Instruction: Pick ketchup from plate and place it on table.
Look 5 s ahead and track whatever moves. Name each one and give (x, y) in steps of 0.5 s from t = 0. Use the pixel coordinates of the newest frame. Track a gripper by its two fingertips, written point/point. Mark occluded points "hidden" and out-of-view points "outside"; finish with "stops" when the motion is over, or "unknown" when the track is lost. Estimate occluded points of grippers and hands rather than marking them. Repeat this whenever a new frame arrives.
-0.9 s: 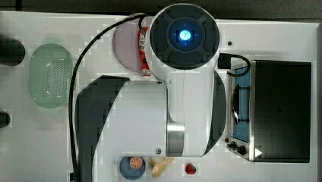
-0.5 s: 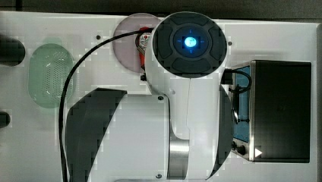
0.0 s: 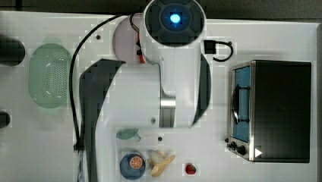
red ketchup bottle: (146, 51) (146, 51) (146, 51) (146, 51) (146, 51) (146, 51) (146, 50) (151, 53) (160, 63) (170, 79) hidden
gripper: (173, 76)/(149, 55) (170, 74)/(147, 62) (167, 58)/(144, 53) (157, 48)/(135, 45) (157, 51)/(137, 49) (156, 52)/(141, 51) (154, 50)/(140, 49) (158, 47)/(143, 45) (163, 35)/(144, 30) (185, 77)/(167, 70) (180, 108)/(165, 102)

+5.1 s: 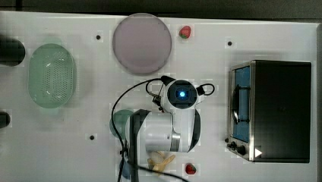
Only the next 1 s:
gripper: (179, 110)/(164, 104) (180, 113)/(160, 106) (185, 105)/(163, 93)

